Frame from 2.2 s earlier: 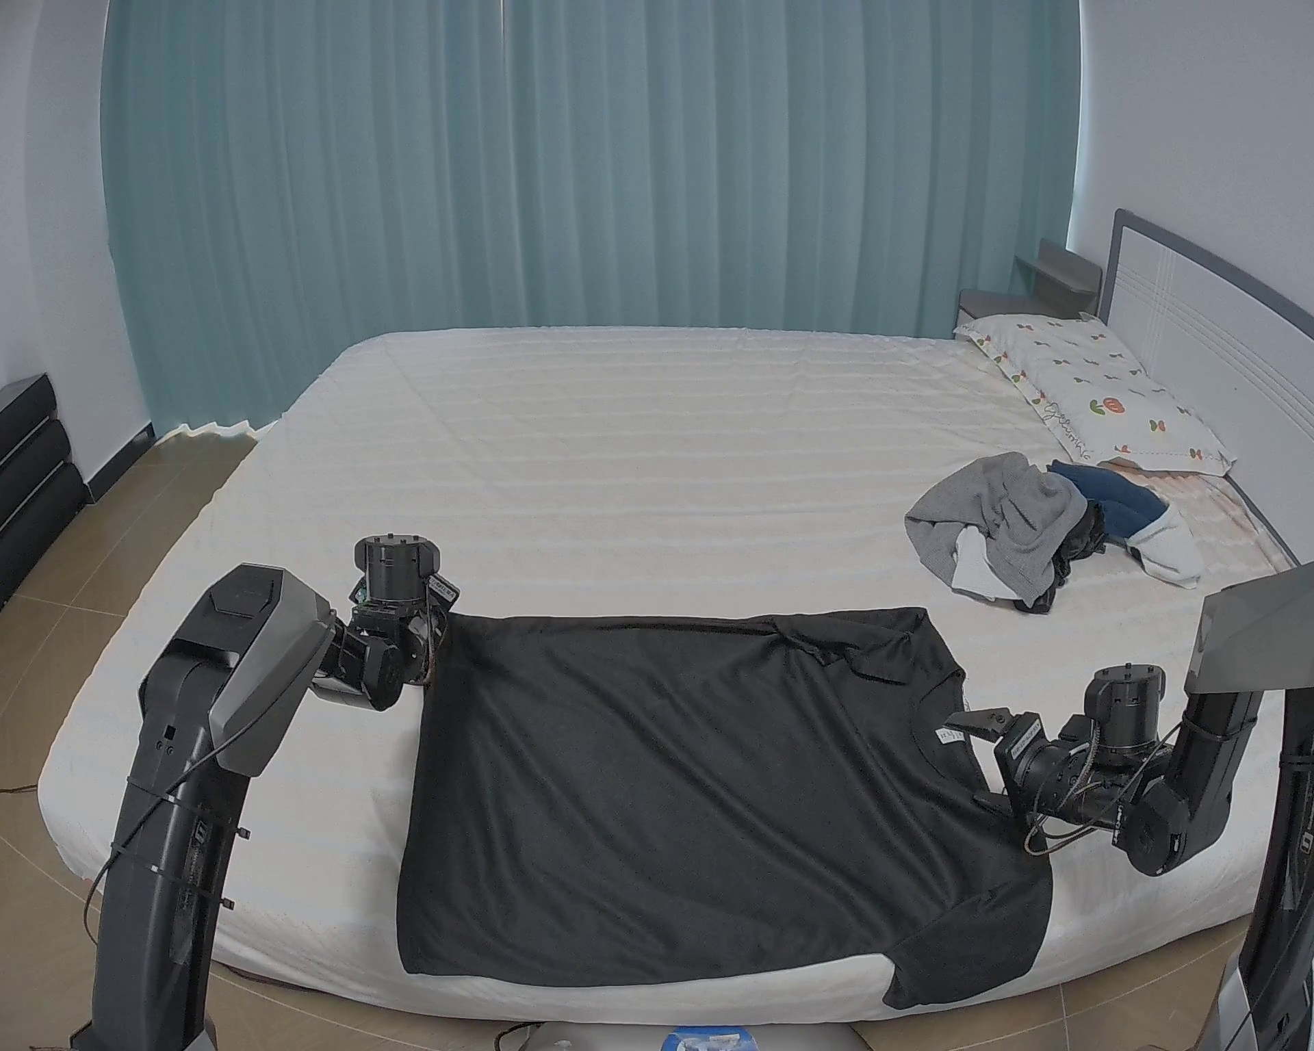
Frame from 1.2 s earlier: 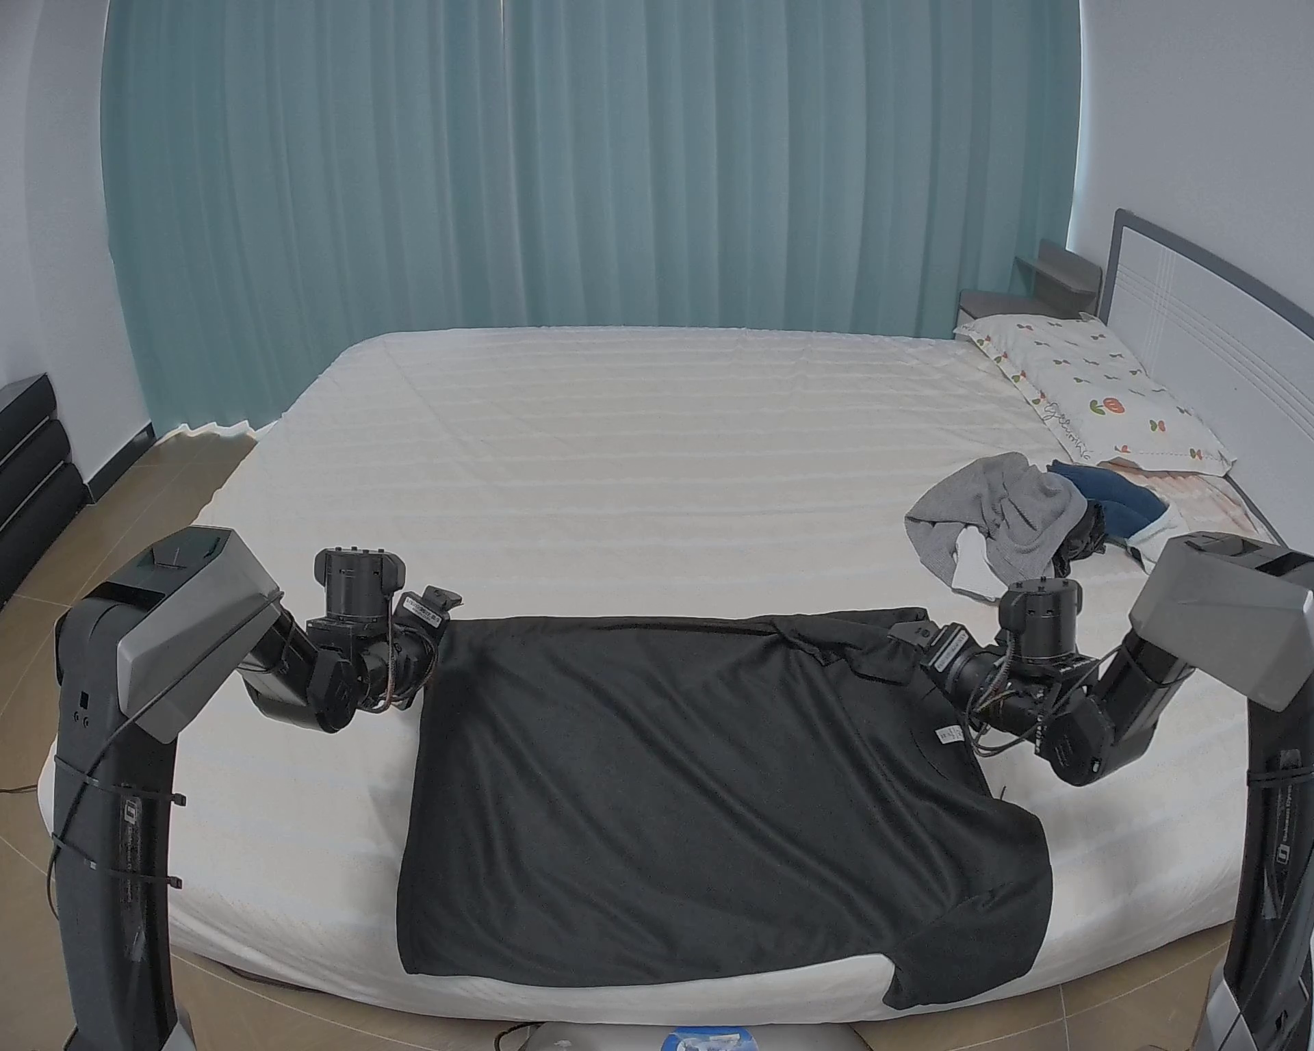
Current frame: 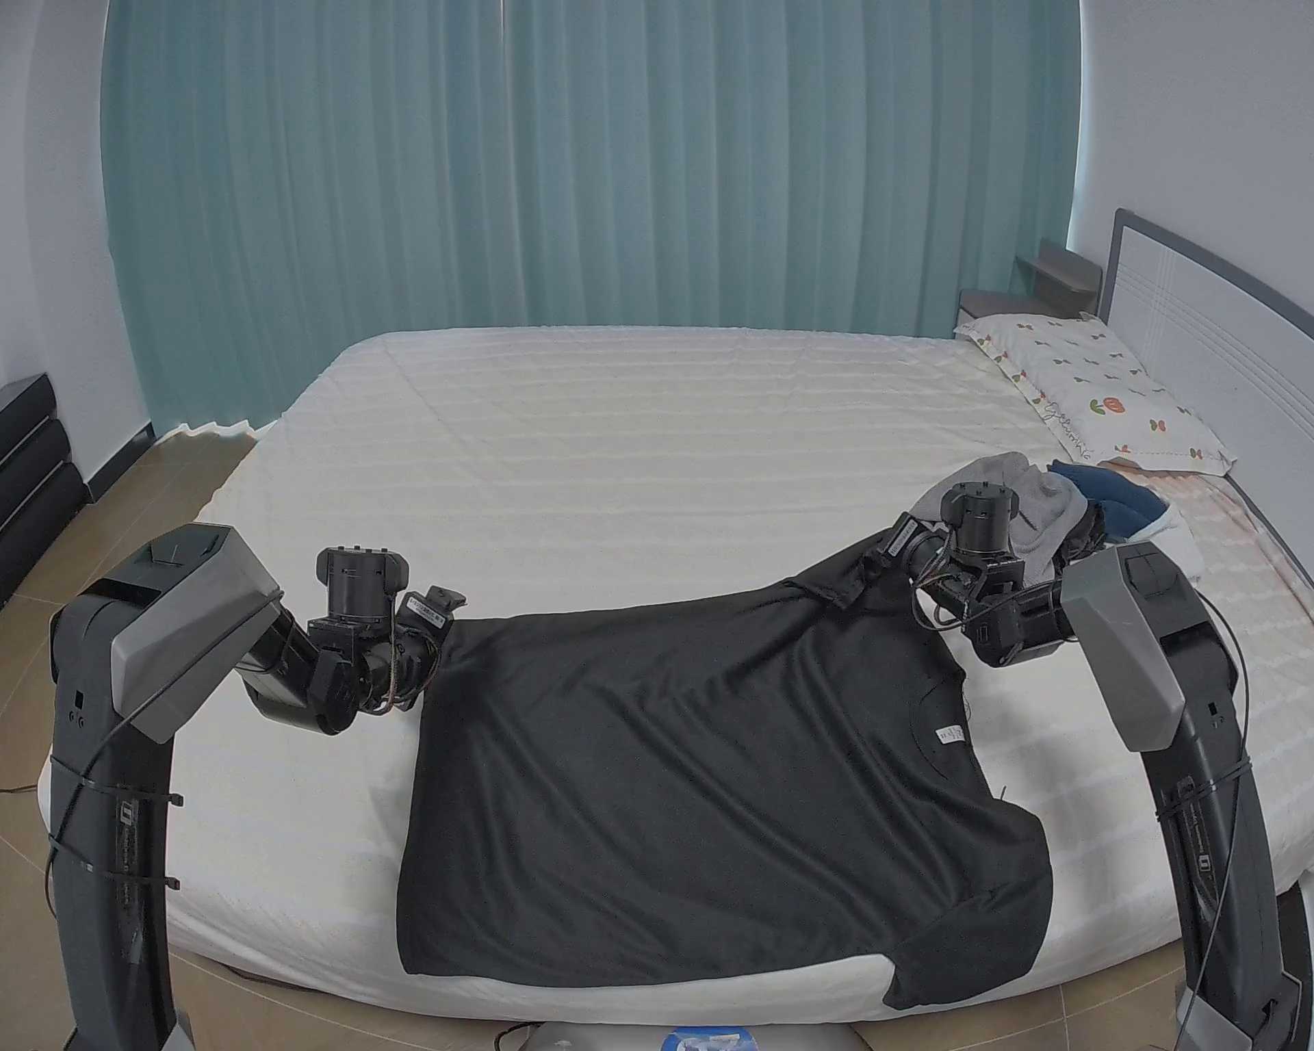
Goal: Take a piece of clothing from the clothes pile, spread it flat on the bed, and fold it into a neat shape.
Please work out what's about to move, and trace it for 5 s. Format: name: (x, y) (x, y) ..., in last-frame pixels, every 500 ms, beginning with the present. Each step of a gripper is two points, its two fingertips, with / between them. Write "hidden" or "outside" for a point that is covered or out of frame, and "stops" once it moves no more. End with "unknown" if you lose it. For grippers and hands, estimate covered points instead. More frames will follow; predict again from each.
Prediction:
black T-shirt: (717, 788) (717, 790) (717, 791) (717, 791) (720, 789) (722, 787) (722, 785) (722, 783) (721, 781) (720, 761) (712, 735)
robot's left gripper: (425, 677)/(461, 604) (425, 676)/(461, 603) (425, 676)/(462, 604) (424, 676)/(462, 604) (425, 676)/(463, 604) (425, 676)/(463, 604) (425, 676)/(463, 604) (425, 678)/(462, 605) (433, 706)/(475, 628) (447, 759)/(486, 676) (462, 768)/(502, 684)
robot's right gripper: (897, 531)/(900, 534) (891, 537)/(941, 579) (914, 585)/(964, 624) (918, 608)/(946, 629) (957, 583)/(959, 585) (960, 570)/(962, 572) (939, 561)/(983, 597) (950, 614)/(998, 659) (978, 668)/(1016, 729) (988, 695)/(1011, 767) (968, 721)/(992, 792)

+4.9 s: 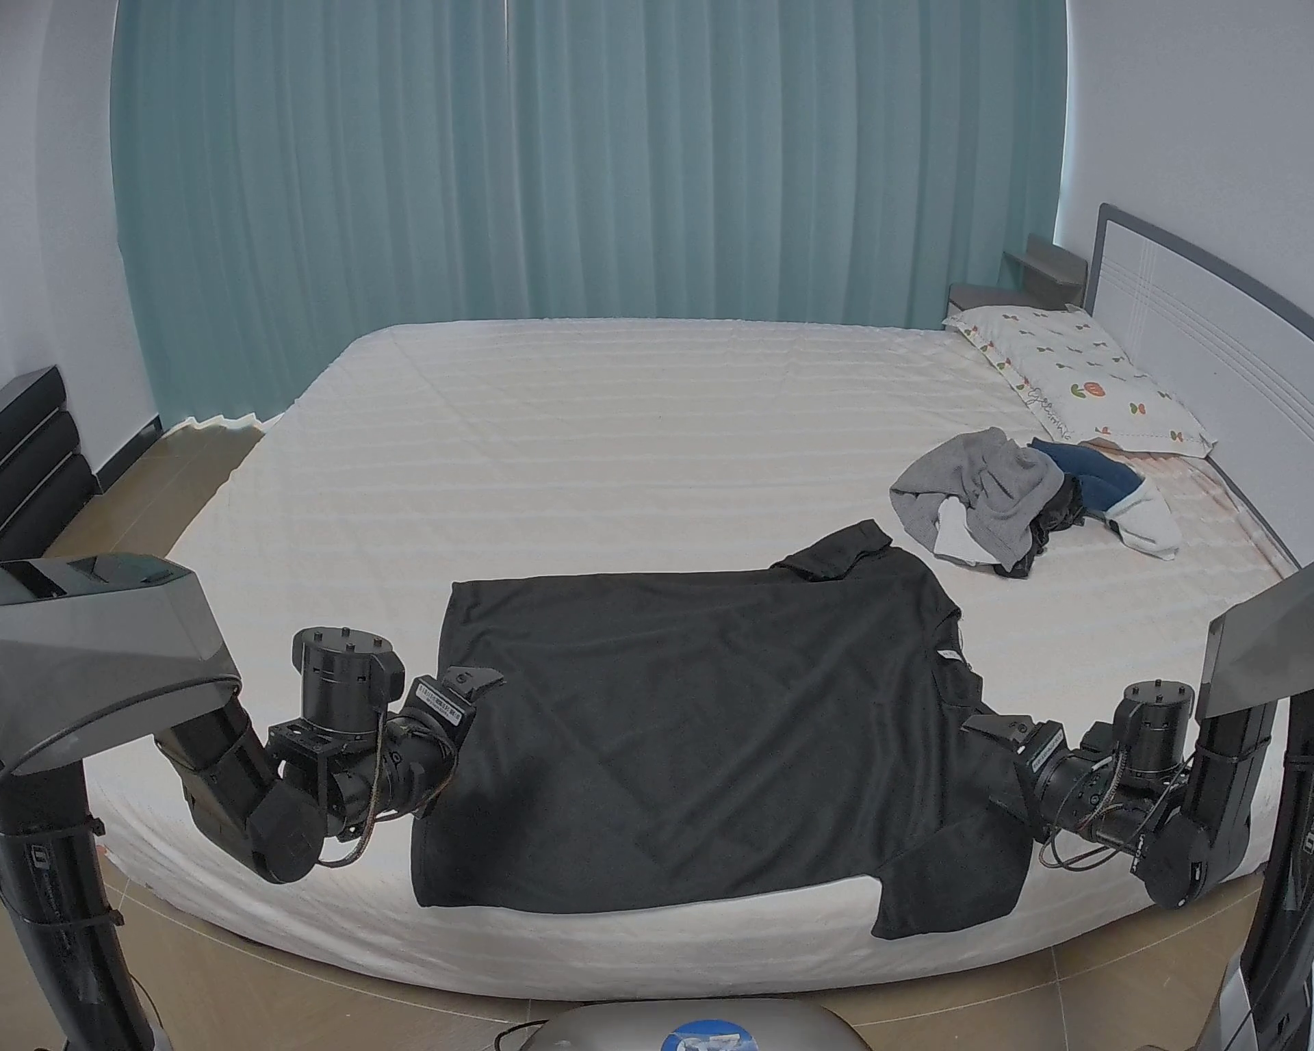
black T-shirt: (719, 735) (684, 735) stops
robot's left gripper: (457, 765)/(497, 682) (460, 772)/(502, 689) (388, 814)/(450, 758) (337, 877)/(415, 855) (340, 875)/(418, 856) (353, 886)/(432, 869) (383, 882)/(389, 881) (383, 846)/(387, 845) (386, 822)/(389, 819) (384, 815)/(387, 813) (385, 810)/(388, 807)
robot's right gripper: (972, 717)/(995, 788) (965, 728)/(990, 799) (962, 734)/(987, 804) (960, 738)/(985, 808) (959, 741)/(985, 811) (958, 742)/(985, 811) (959, 743)/(986, 812) (958, 774)/(999, 825) (945, 781)/(983, 817) (965, 773)/(968, 776) (946, 728)/(990, 769)

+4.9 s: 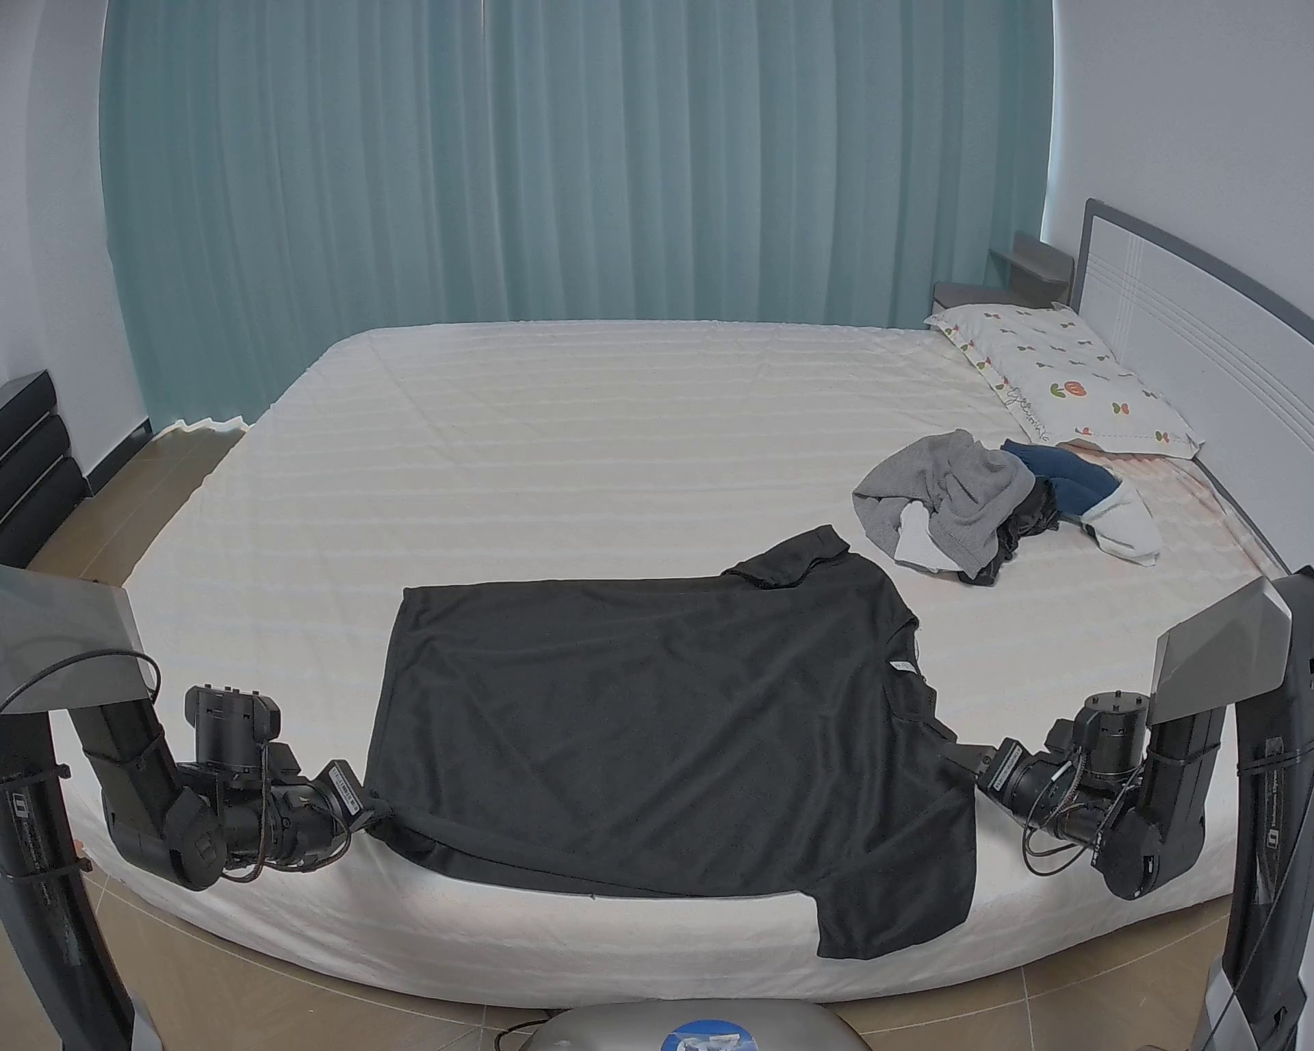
robot's left gripper: (384, 811)/(387, 808) (385, 810)/(388, 807) (385, 806)/(388, 803) (385, 805)/(388, 802) (385, 805)/(388, 802) (377, 797)/(380, 794) (367, 790)/(369, 786) (367, 791)/(370, 788) (367, 791)/(369, 788) (367, 791)/(370, 788) (344, 804)/(347, 801)
robot's right gripper: (948, 734)/(986, 770) (945, 737)/(985, 773) (965, 713)/(967, 715) (964, 717)/(984, 735) (935, 747)/(976, 777) (956, 722)/(959, 724) (941, 701)/(961, 717) (939, 756)/(980, 785) (907, 814)/(954, 829) (932, 823)/(935, 824) (980, 859)/(982, 860)

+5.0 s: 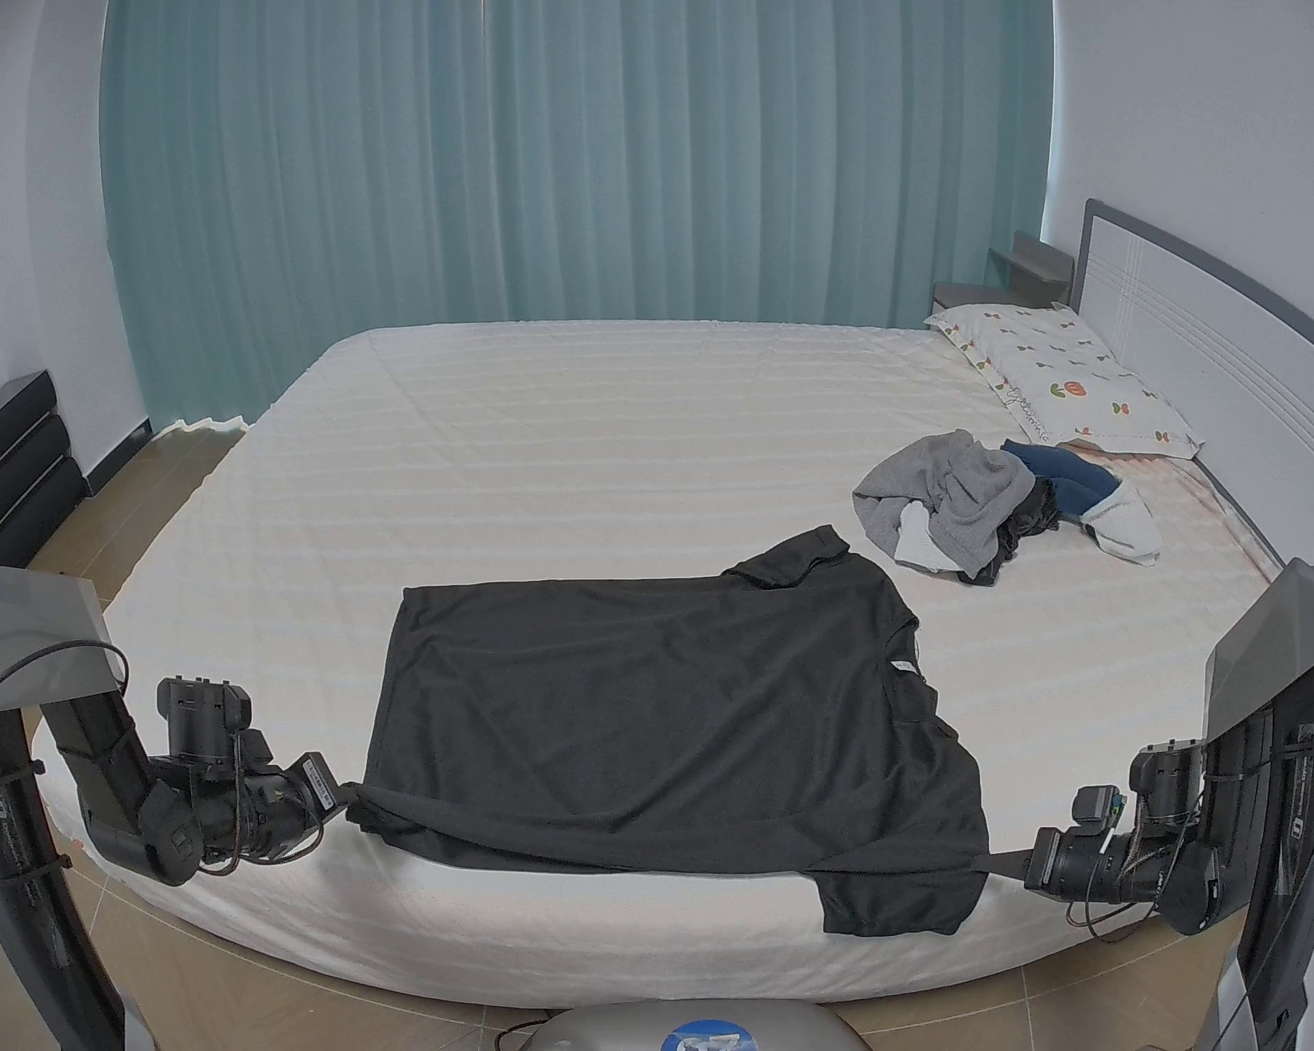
black T-shirt: (676, 725) (675, 736) (673, 762) (670, 788) (669, 792) (661, 741) stops
robot's left gripper: (344, 804)/(347, 801) (315, 841)/(319, 839) (290, 869)/(294, 868) (284, 913)/(288, 912) (284, 902)/(288, 901) (304, 780)/(306, 776) (310, 769)/(312, 765) (331, 757)/(334, 753) (343, 755)/(345, 751) (335, 771)/(373, 713) (322, 766)/(360, 692)
robot's right gripper: (980, 859)/(982, 860) (989, 895)/(992, 896) (1003, 937)/(1005, 936) (1017, 950)/(1020, 950) (1030, 922)/(1033, 921) (1034, 808)/(1036, 808) (1027, 767)/(1030, 767) (1000, 740)/(1002, 740) (977, 731)/(979, 732) (950, 687)/(988, 714) (944, 675)/(975, 740)

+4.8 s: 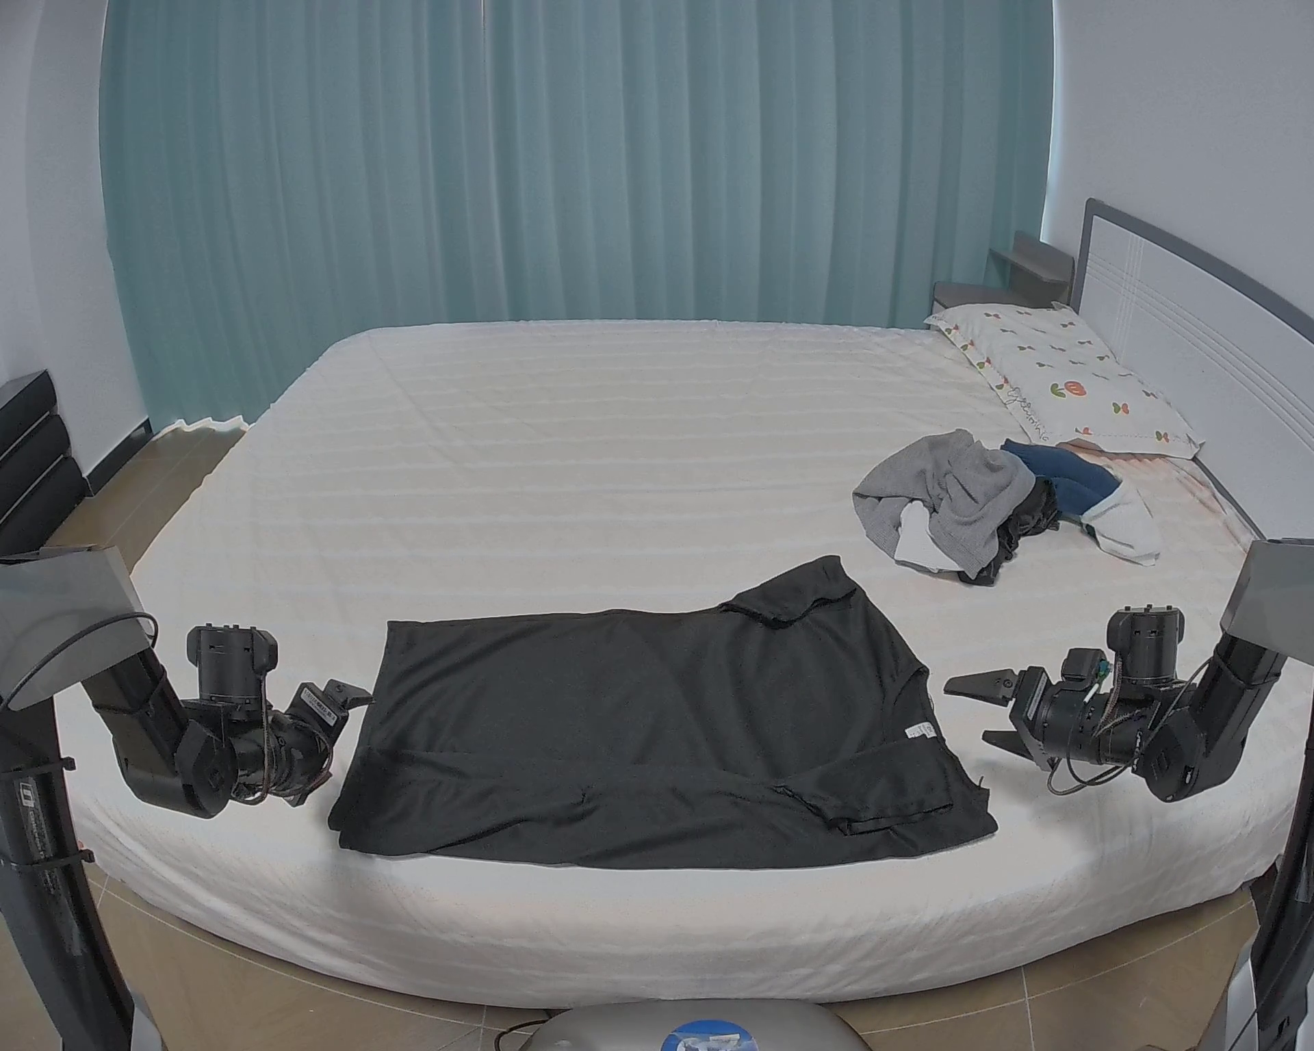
black T-shirt: (659, 737) (659, 750) (659, 762) stops
robot's left gripper: (327, 771)/(366, 699) (322, 769)/(358, 693) (335, 771)/(382, 702) (347, 788)/(415, 747) (343, 802)/(413, 767) (353, 802)/(415, 765) (363, 792)/(367, 790) (346, 762)/(349, 759) stops
robot's right gripper: (949, 677)/(983, 730) (935, 691)/(968, 756) (933, 697)/(967, 761) (927, 709)/(963, 769) (926, 720)/(967, 775) (924, 722)/(965, 777) (926, 720)/(967, 775) (928, 704)/(970, 755) (910, 717)/(962, 748) (882, 741)/(938, 761) (890, 752)/(934, 767)

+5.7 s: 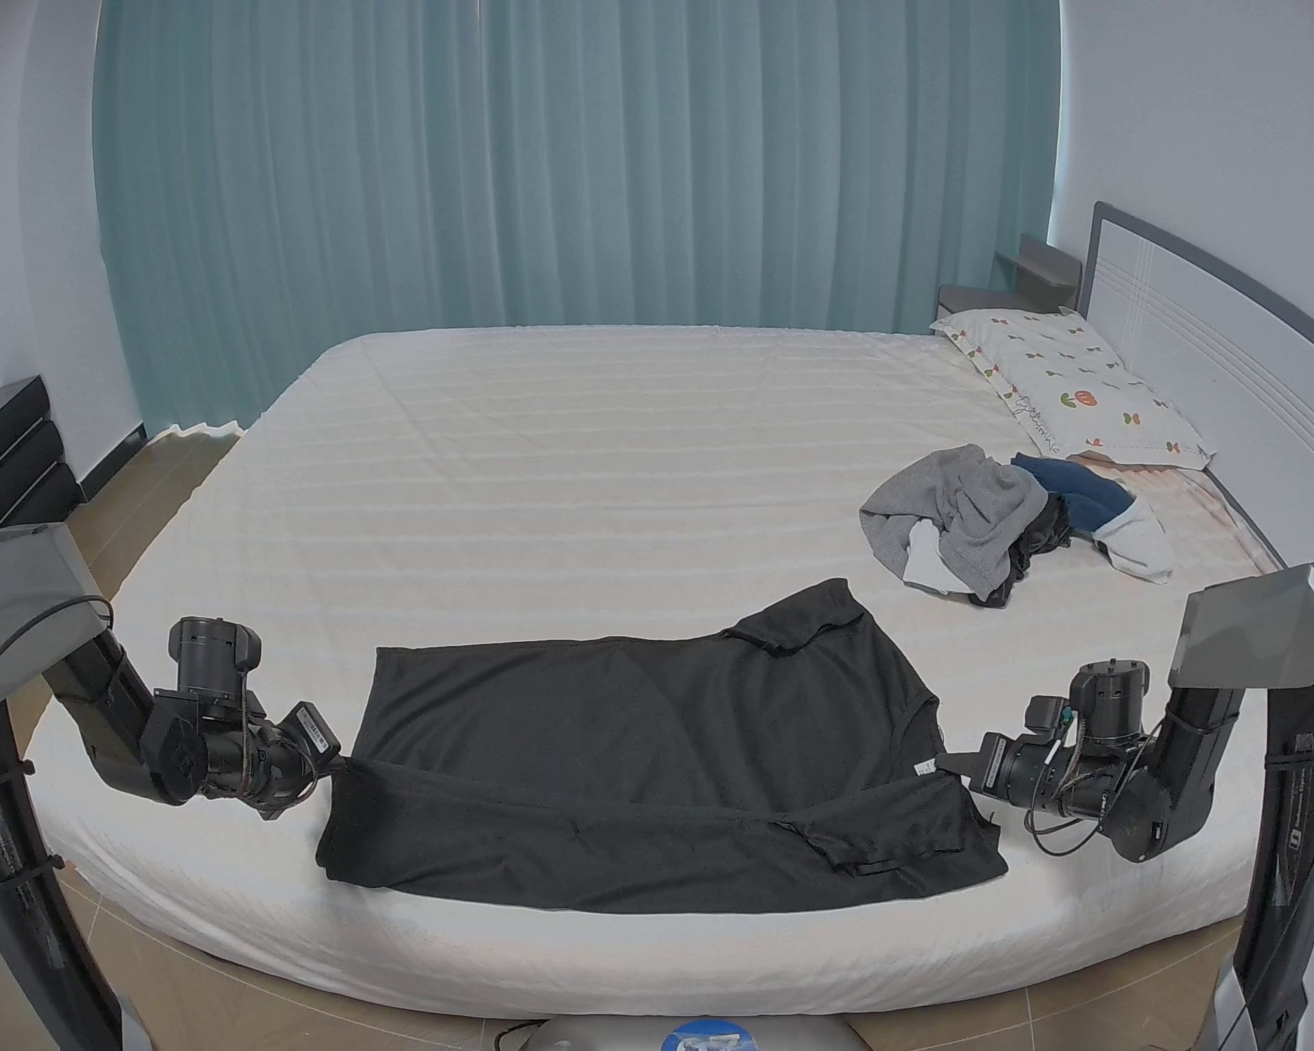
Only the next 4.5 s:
robot's left gripper: (337, 767)/(340, 764) (322, 764)/(326, 760) (300, 779)/(303, 776) (293, 817)/(297, 814) (297, 803)/(300, 800) (330, 783)/(334, 780) (350, 776)/(354, 773) (326, 806)/(385, 750) (326, 792)/(377, 727) (324, 787)/(375, 721)
robot's right gripper: (945, 750)/(947, 751) (988, 742)/(990, 743) (1022, 754)/(1024, 755) (1033, 772)/(1036, 773) (1025, 751)/(1027, 752) (977, 708)/(979, 709) (946, 711)/(949, 712) (927, 686)/(970, 722) (945, 660)/(972, 717) (942, 662)/(970, 719)

